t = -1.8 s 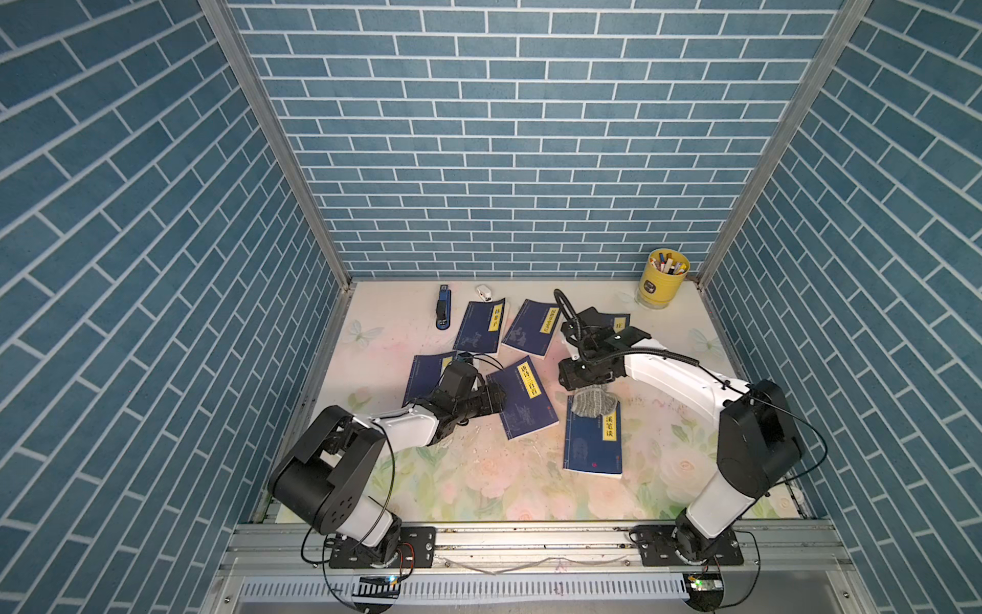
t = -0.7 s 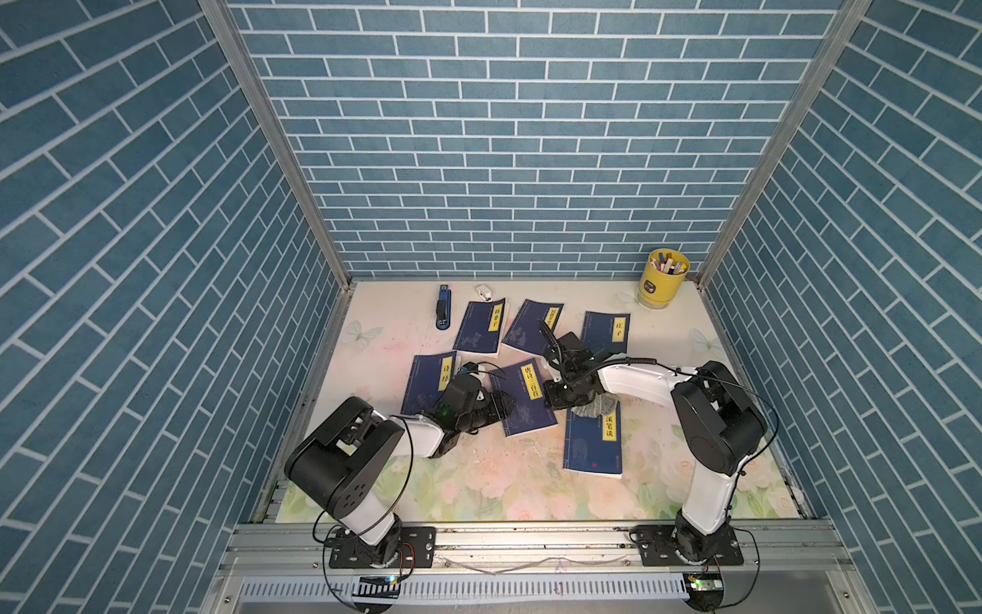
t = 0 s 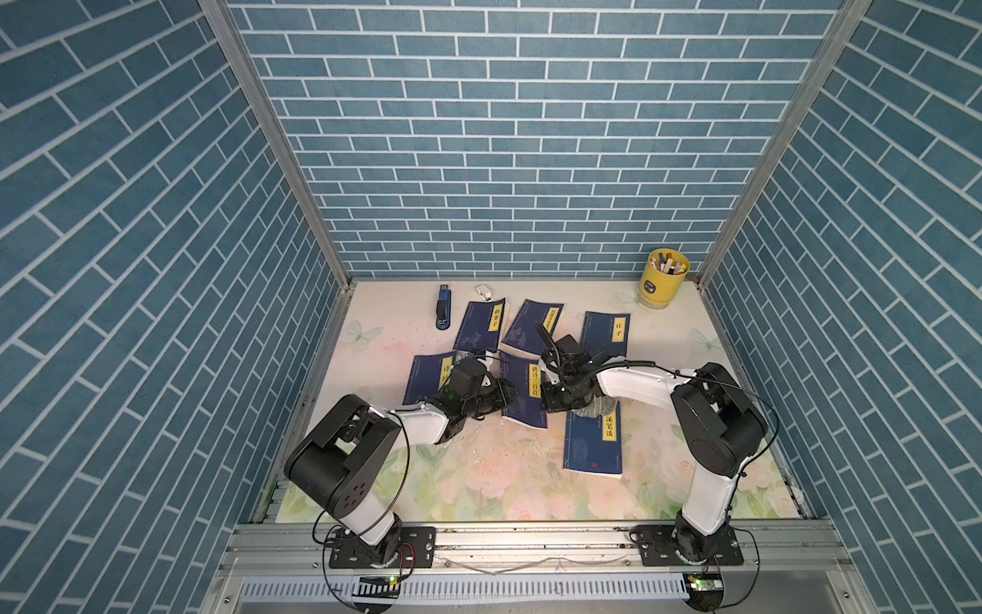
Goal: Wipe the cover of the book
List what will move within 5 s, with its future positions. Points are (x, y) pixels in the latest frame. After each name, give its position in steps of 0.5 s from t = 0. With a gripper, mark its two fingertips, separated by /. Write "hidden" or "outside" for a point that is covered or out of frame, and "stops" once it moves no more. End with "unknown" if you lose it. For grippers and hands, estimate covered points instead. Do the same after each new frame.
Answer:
dark navy book with yellow label: (522, 390) (511, 375) (448, 361) (442, 370) (437, 379) (436, 382) (437, 382) (434, 384) stops
robot's left gripper: (512, 393)/(520, 389) (501, 376)/(504, 376) (438, 360)/(441, 359) (425, 366)/(428, 365) (422, 379)/(425, 377) (420, 385)/(423, 384) (422, 385)/(425, 384) (414, 390)/(425, 387) (404, 390)/(421, 386) (400, 368)/(422, 362) (406, 368)/(426, 361)
robot's right gripper: (541, 409)/(544, 408) (539, 409)/(546, 408) (547, 385)/(557, 383) stops

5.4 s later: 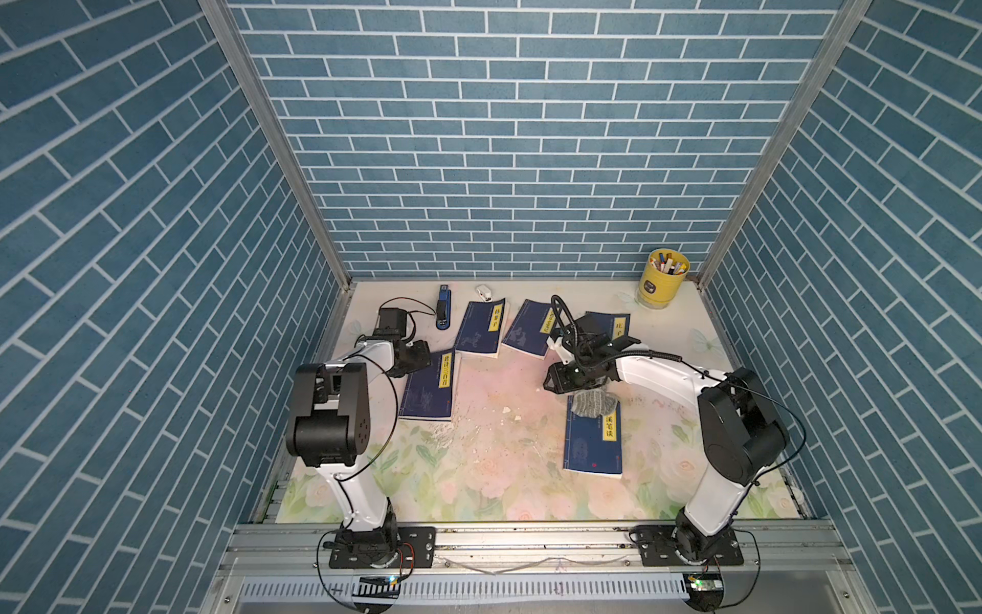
blue book with yellow label: (592, 434) (592, 434) (592, 434) (592, 434) (568, 430) (534, 422) stops
grey striped cloth: (594, 399) (594, 399) (592, 391) (592, 391) (569, 388) (534, 376) (532, 375) (530, 375) stops
robot's left gripper: (411, 365)/(430, 359) (398, 355)/(420, 347) (473, 362)/(497, 361) (523, 399)/(540, 400) (535, 410)/(549, 410) (521, 414)/(534, 414) (500, 414)/(518, 414) (505, 422)/(515, 422) (499, 414)/(518, 413) (475, 390)/(501, 389) (466, 388)/(492, 386)
robot's right gripper: (545, 386)/(557, 384) (564, 383)/(580, 381) (610, 429)/(632, 429) (603, 445)/(620, 447) (584, 437)/(593, 438) (551, 421)/(558, 422) (546, 421)/(557, 421) (550, 429)/(557, 429) (549, 421)/(565, 419) (529, 379)/(552, 370) (524, 380)/(546, 368)

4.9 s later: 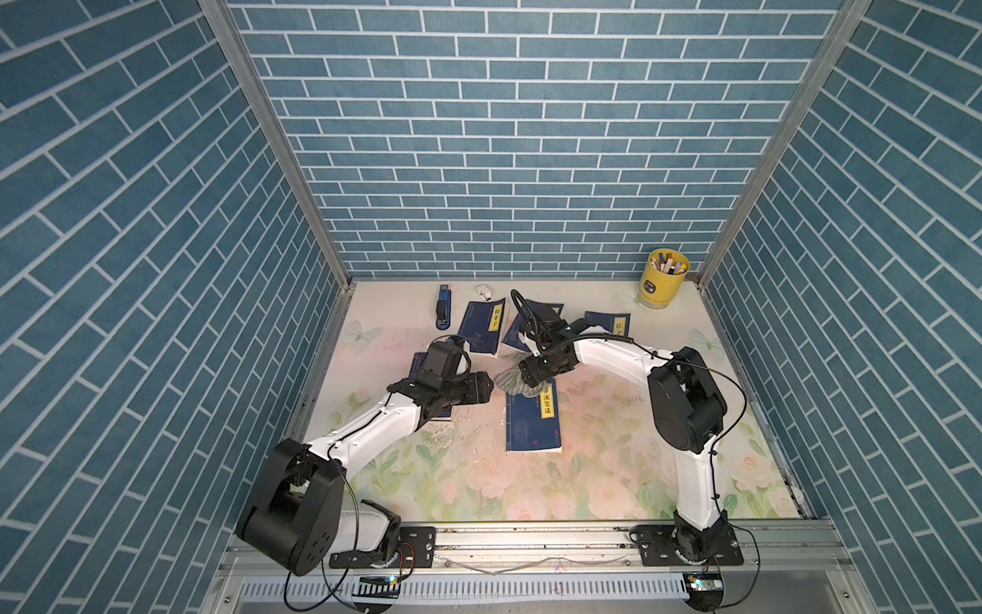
grey striped cloth: (523, 376) (522, 375) (523, 373) (525, 353) (532, 386) (535, 417) (533, 390) (530, 390) (526, 391) (515, 413) (512, 407)
robot's left gripper: (466, 387)/(492, 385) (464, 390)/(490, 387) (465, 389)/(490, 386) (468, 375)/(492, 373) (464, 372)/(490, 369) (448, 360)/(477, 356) (445, 357)/(474, 352) (442, 356)/(471, 350) (438, 354)/(467, 347) (433, 351)/(463, 344) (430, 352)/(460, 344)
robot's right gripper: (524, 380)/(546, 368) (523, 382)/(543, 371) (531, 376)/(533, 376) (537, 360)/(539, 359) (545, 398)/(546, 397) (547, 435)/(549, 434) (542, 393)/(543, 393) (545, 433)/(547, 433) (534, 397)/(536, 397) (527, 437)/(528, 436) (521, 403)/(522, 402)

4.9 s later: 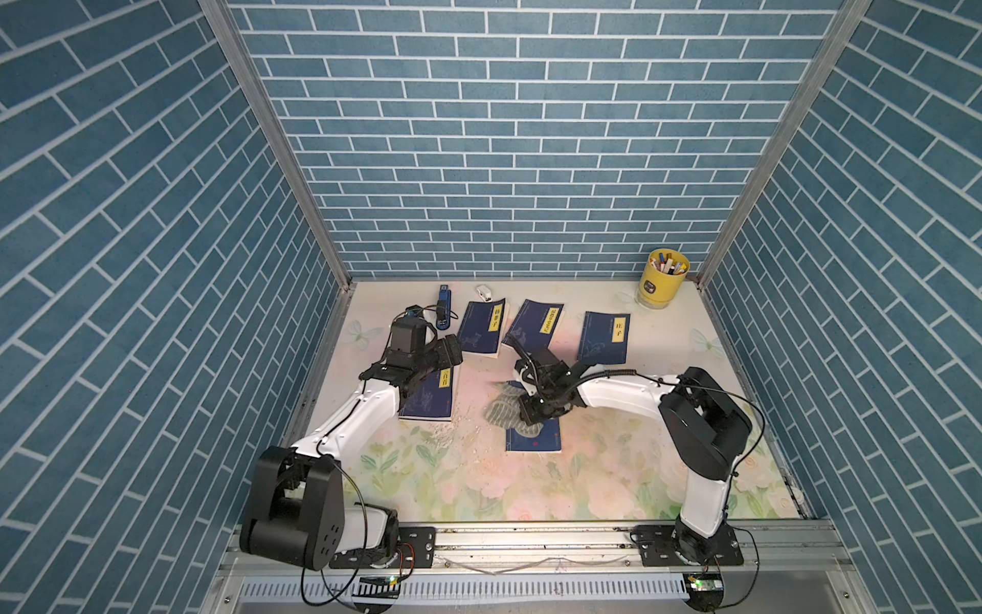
grey striped cloth: (513, 411) (508, 388) (505, 413) (505, 412) (506, 426) (505, 399) (508, 393) (517, 430) (522, 414) (527, 399) (532, 394)
robot's right gripper: (523, 418)/(525, 417) (516, 396)/(518, 396) (519, 437)/(521, 437) (511, 396)/(513, 395) (518, 449)/(519, 448) (513, 406)/(515, 406) (516, 401)/(518, 401) (527, 436)/(528, 435) (525, 396)/(527, 396) (539, 435)/(541, 435) (539, 399)/(540, 399)

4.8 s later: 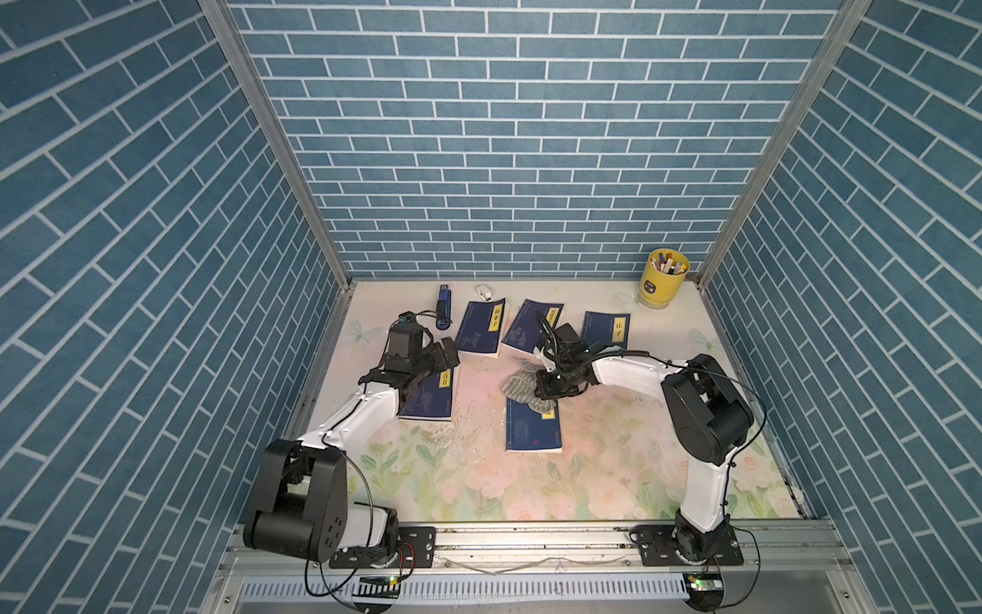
blue book with yellow label: (532, 414) (532, 414) (532, 414) (532, 414) (532, 414) (532, 414) (532, 414) (532, 414) (531, 414) (526, 410) (516, 391)
grey striped cloth: (529, 390) (535, 401) (536, 397) (566, 386) (597, 396) (614, 404) stops
robot's left gripper: (423, 357)/(456, 346) (422, 357)/(455, 346) (423, 357)/(456, 346) (429, 363)/(462, 353) (457, 366)/(489, 361) (470, 389)/(501, 386) (492, 408)/(519, 405) (500, 415)/(522, 410) (507, 414)/(522, 408) (518, 413)/(525, 409) (511, 398)/(514, 397)
robot's right gripper: (536, 396)/(538, 396) (548, 440)/(549, 439) (546, 401)/(548, 401) (570, 390)/(572, 389) (608, 399)/(620, 400) (597, 388)/(614, 386) (555, 405)/(566, 403) (553, 421)/(560, 420) (550, 420)/(556, 420) (544, 416)/(550, 416) (538, 412)/(547, 411)

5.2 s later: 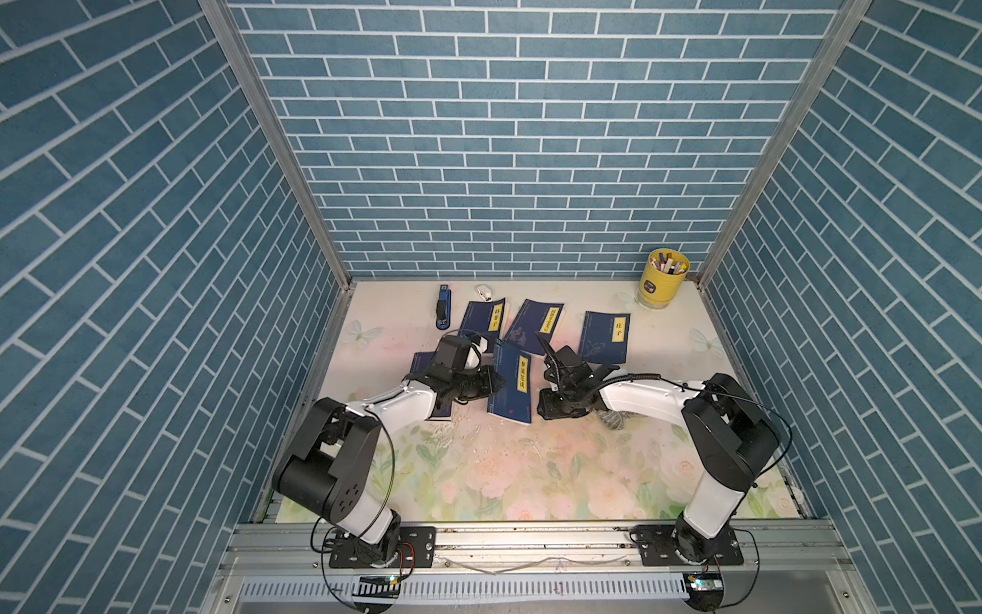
blue book with yellow label: (511, 382) (456, 353) (435, 364) (430, 374) (432, 377) stops
robot's left gripper: (502, 383)/(505, 382) (449, 355)/(451, 354) (418, 364)/(420, 362) (418, 372)/(421, 370) (420, 381)/(423, 379) (422, 382)/(425, 381) (416, 381)/(425, 378) (400, 378)/(422, 374) (394, 355)/(420, 347) (400, 362)/(424, 352) (406, 360)/(427, 350)
robot's right gripper: (539, 411)/(552, 410) (547, 391)/(563, 390) (544, 390)/(560, 389) (540, 389)/(556, 388) (541, 387)/(557, 386) (541, 387)/(556, 385) (539, 387)/(555, 386) (516, 379)/(531, 376) (478, 370)/(493, 366) (466, 368)/(481, 362) (462, 370)/(478, 363)

